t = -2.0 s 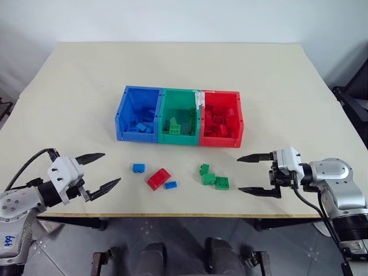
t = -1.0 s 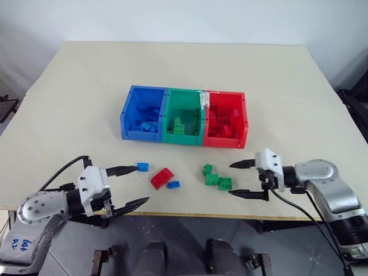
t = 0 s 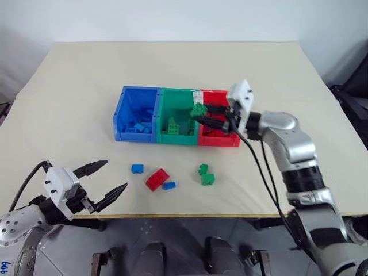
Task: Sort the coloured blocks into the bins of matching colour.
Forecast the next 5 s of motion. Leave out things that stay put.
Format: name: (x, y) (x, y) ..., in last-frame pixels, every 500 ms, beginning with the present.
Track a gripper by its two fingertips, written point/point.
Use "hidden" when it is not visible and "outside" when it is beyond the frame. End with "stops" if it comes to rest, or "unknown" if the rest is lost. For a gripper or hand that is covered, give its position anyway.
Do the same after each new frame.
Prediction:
square green block: (198, 111) (183, 116) stops
green block: (208, 179) (208, 179) (208, 179) (209, 179) (199, 148) (185, 109) (185, 125) (179, 126) stops
small green block: (203, 170) (204, 170) (203, 170) (205, 170) (205, 170) (204, 170) (205, 171) (201, 170) (205, 170) (202, 171) (183, 122)
left gripper: (108, 161)/(128, 183) (102, 160)/(123, 182) (151, 161)/(160, 189) (140, 167)/(151, 194) (121, 168)/(136, 193) (101, 161)/(121, 183) (120, 157)/(138, 182) (146, 156)/(157, 183) (141, 166)/(151, 195) (132, 168)/(145, 195) (106, 167)/(126, 189)
right gripper: (200, 106)/(193, 117) (190, 93)/(177, 115) (255, 160)/(253, 186) (214, 161)/(216, 189) (197, 134)/(195, 153) (186, 99)/(178, 108) (197, 100)/(185, 120) (260, 155)/(252, 178) (209, 164)/(206, 188) (203, 165)/(200, 177) (186, 116)/(177, 127)

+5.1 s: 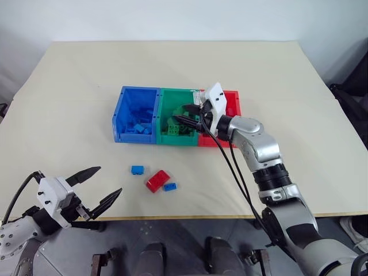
square green block: (183, 116) (181, 116) (182, 116) (186, 116) (187, 116) (188, 116) (189, 116) (183, 116) (188, 116) (189, 116) (192, 116)
green block: (182, 127) (180, 126) (181, 126) (185, 125) (186, 125) (187, 125) (187, 125) (182, 125) (187, 126) (188, 126) (191, 125)
small green block: (179, 112) (182, 113) (183, 113) (187, 112) (188, 112) (189, 112) (189, 112) (184, 113) (189, 113) (189, 113) (193, 112)
narrow blue block: (170, 187) (169, 187) (169, 186) (172, 185) (163, 164) (151, 139) (140, 113) (146, 116) (151, 116) (152, 115) (155, 115)
large red block: (158, 181) (157, 181) (158, 180) (159, 181) (158, 182) (157, 183) (156, 184) (152, 186) (156, 184) (158, 181) (179, 157)
left gripper: (101, 167)/(122, 188) (101, 168)/(118, 191) (133, 171)/(144, 196) (175, 175)/(179, 199) (164, 154)/(171, 172) (152, 128)/(161, 141) (139, 102)/(152, 110) (113, 144)/(129, 165) (114, 170)/(126, 197) (157, 172)/(167, 193) (176, 151)/(185, 162)
right gripper: (182, 106)/(173, 117) (213, 132)/(206, 156) (230, 158)/(228, 186) (229, 164)/(227, 193) (230, 153)/(225, 182) (231, 140)/(224, 168) (233, 126)/(223, 154) (224, 138)/(219, 167) (221, 152)/(222, 184) (228, 160)/(228, 192) (238, 160)/(232, 188)

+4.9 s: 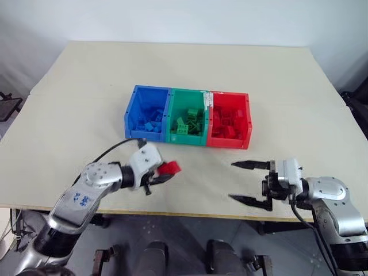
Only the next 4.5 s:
square green block: (192, 116) hidden hidden (187, 116) (190, 116) (187, 116) (186, 116) (188, 116) (185, 116) (183, 116)
green block: (191, 125) hidden hidden (187, 125) (189, 126) (186, 125) (185, 125) (187, 125) (185, 126) (182, 126)
small green block: (193, 112) hidden hidden (188, 113) (190, 113) (187, 113) (187, 113) (189, 112) (186, 112) (183, 113)
narrow blue block: (155, 115) hidden hidden (151, 116) (152, 116) (149, 116) (148, 116) (151, 116) (148, 116) (145, 117)
large red block: (168, 169) (221, 109) (219, 119) (217, 130) (219, 131) (216, 131) (216, 131) (218, 130) (215, 130) (213, 130)
wide blue block: hidden (148, 167) (145, 167) (142, 168) (144, 167) (141, 168) (141, 159) (148, 117) (145, 116) (142, 116)
left gripper: (166, 163)/(175, 174) (216, 103)/(227, 116) (182, 117)/(195, 134) (148, 131)/(163, 153) (106, 158)/(122, 181) (141, 158)/(145, 179) (149, 155)/(150, 163) (147, 113)/(152, 124) (113, 127)/(125, 143) (86, 139)/(104, 159)
right gripper: (231, 164)/(228, 195) (270, 143)/(249, 160) (253, 145)/(238, 168) (237, 148)/(227, 175) (219, 160)/(221, 190) (226, 160)/(225, 188) (234, 161)/(229, 188) (245, 139)/(231, 163) (237, 142)/(227, 168) (232, 144)/(223, 172)

